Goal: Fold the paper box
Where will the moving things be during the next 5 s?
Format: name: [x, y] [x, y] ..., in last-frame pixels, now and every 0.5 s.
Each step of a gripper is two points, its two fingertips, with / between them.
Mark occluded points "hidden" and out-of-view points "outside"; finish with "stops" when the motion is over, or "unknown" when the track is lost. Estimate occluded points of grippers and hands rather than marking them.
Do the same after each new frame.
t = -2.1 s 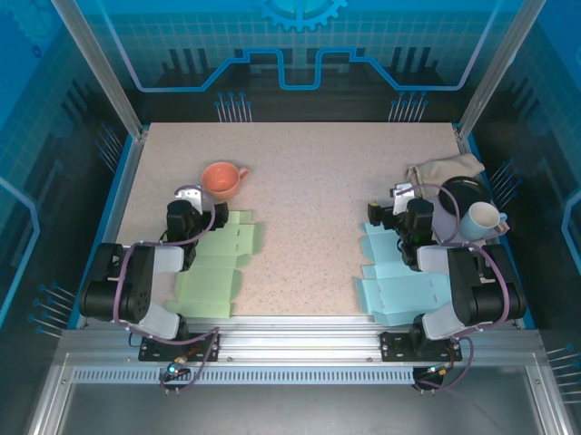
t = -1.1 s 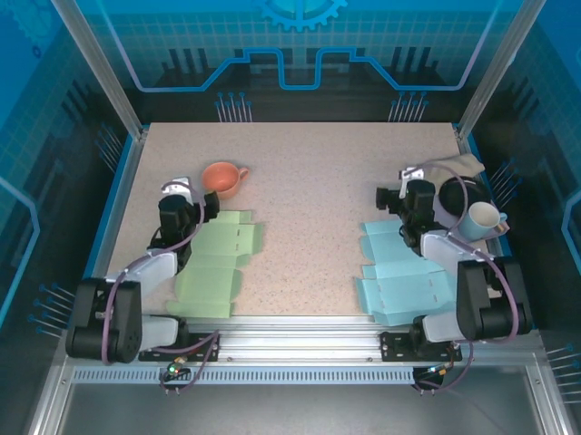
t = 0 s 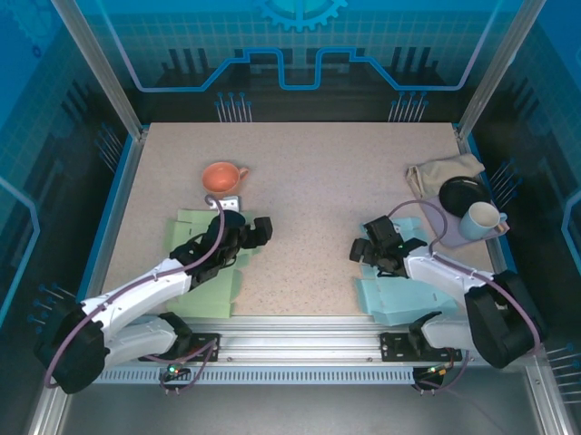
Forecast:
light blue paper box: [405, 274] [388, 260] [370, 245] [355, 231] [354, 220] [352, 205] [337, 208] [325, 233] [336, 250] [339, 255] [339, 255]
robot's left gripper: [233, 224]/[264, 221] [234, 226]/[265, 222] [261, 240]/[291, 240] [294, 252]/[316, 253] [314, 253]/[314, 253] [315, 184]/[315, 184] [283, 196]/[283, 197] [294, 212]/[294, 213] [328, 200]/[326, 204] [313, 189]/[316, 205] [261, 213]/[279, 218]
robot's right gripper: [359, 252]/[389, 261] [324, 218]/[350, 228] [333, 176]/[363, 184] [374, 209]/[403, 215] [369, 209]/[399, 214] [373, 206]/[402, 209] [385, 204]/[416, 206] [396, 207]/[428, 209] [388, 207]/[419, 210] [381, 208]/[411, 211] [335, 194]/[352, 184]

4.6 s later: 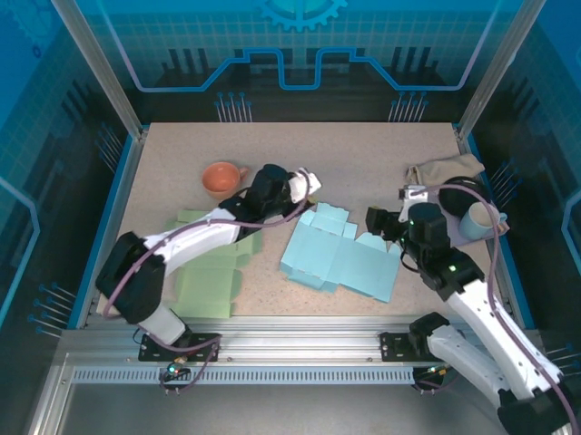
light blue paper box: [339, 255] [339, 255] [339, 255] [338, 260] [324, 237] [321, 233] [319, 229] [316, 225] [315, 215] [314, 220] [313, 227]
robot's left gripper: [300, 183]/[310, 198] [255, 216]/[273, 218] [233, 233]/[251, 231] [233, 235]/[252, 233] [262, 222]/[280, 221] [266, 220]/[284, 219] [257, 229]/[276, 229] [270, 228]/[270, 228] [269, 206]/[269, 206] [268, 208]/[268, 208] [268, 212]/[268, 212]
robot's right gripper: [374, 209]/[402, 209] [325, 192]/[339, 181] [323, 215]/[327, 208] [329, 217]/[329, 217] [351, 193]/[351, 193] [351, 189]/[351, 189] [353, 189]/[354, 189] [353, 187]/[353, 187] [332, 175]/[344, 158] [321, 190]/[322, 173] [329, 195]/[329, 182]

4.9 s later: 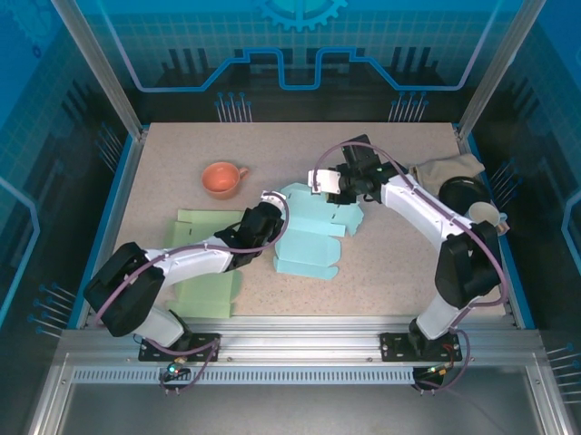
robot's left gripper: [268, 212]/[268, 212] [268, 211]/[268, 211] [263, 213]/[270, 215] [253, 196]/[263, 194] [278, 184]/[281, 183] [291, 188]/[291, 187] [305, 193]/[305, 193] [279, 200]/[282, 199] [298, 228]/[303, 229] [269, 202]/[278, 202] [284, 208]/[291, 208]
robot's right gripper: [328, 195]/[328, 182] [329, 196]/[329, 191] [331, 198]/[331, 198] [335, 200]/[335, 200] [335, 199]/[335, 199] stops

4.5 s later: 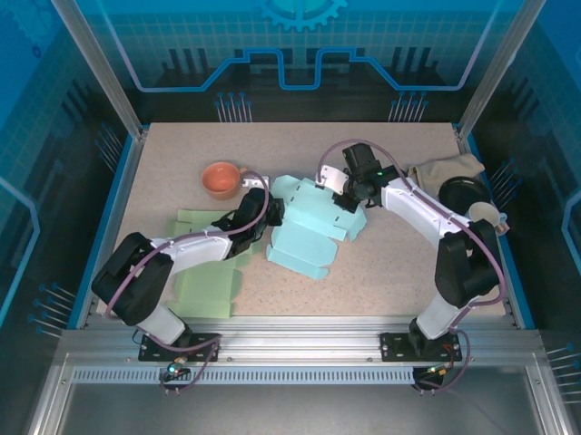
light blue paper box: [311, 224] [314, 231] [317, 238] [318, 250] [319, 247] [320, 243] stops
robot's left gripper: [269, 202]/[278, 202] [284, 208]/[291, 208] [278, 212]/[284, 212] [251, 222]/[258, 222] [255, 229]/[262, 230] [265, 228]/[273, 230] [267, 230]/[275, 232] [265, 230]/[276, 233] [262, 231]/[275, 235] [267, 235]/[280, 239] [261, 231]/[274, 235]
robot's right gripper: [337, 194]/[337, 194] [336, 195]/[336, 195] [336, 196]/[336, 196] [321, 209]/[321, 209] [320, 200]/[320, 200] [320, 201]/[320, 201] stops

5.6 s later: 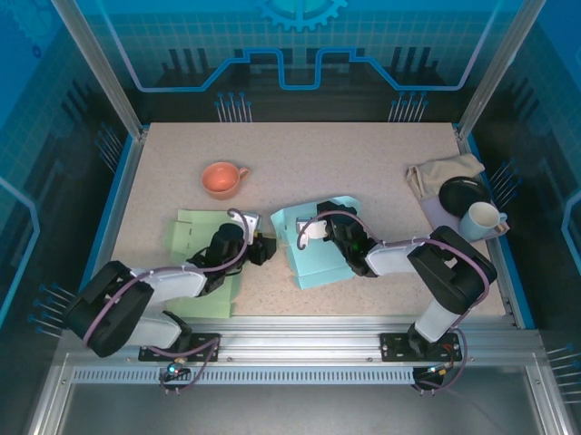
light blue paper box: [320, 240] [321, 240] [321, 240] [321, 240] [318, 240] [313, 241] [310, 239] [312, 248] [315, 258] stops
robot's left gripper: [261, 235]/[274, 239] [270, 231]/[283, 235] [275, 230]/[288, 234] [283, 229]/[295, 233] [280, 221]/[293, 225] [280, 218]/[282, 219] [276, 216]/[277, 216] [287, 219]/[289, 220] [300, 225]/[301, 226] [303, 223]/[305, 225] [296, 232]/[301, 236]
robot's right gripper: [320, 204]/[320, 204] [320, 204]/[320, 204] [320, 204]/[320, 204] [320, 205]/[320, 205] [318, 205]/[318, 205] [317, 206]/[317, 206] [322, 212]/[324, 203] [330, 202]/[343, 193] [343, 230]/[358, 225] stops

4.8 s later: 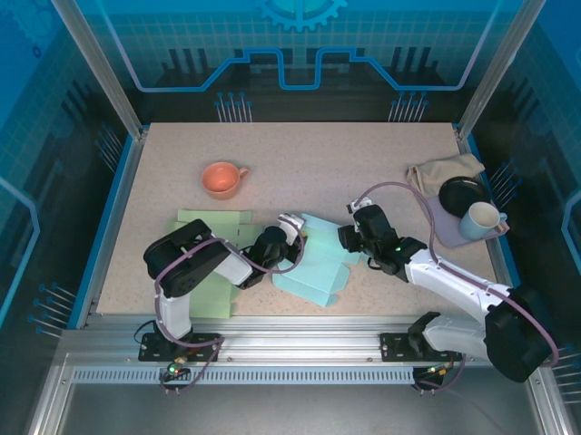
robot's left gripper: [298, 230]/[304, 234] [294, 233]/[300, 237] [294, 231]/[300, 235] [301, 221]/[302, 221] [301, 217]/[302, 218] [292, 224]/[301, 227] [301, 217]/[302, 217] [295, 218]/[302, 219] [285, 225]/[296, 229] [293, 217]/[302, 221] [297, 214]/[299, 215]

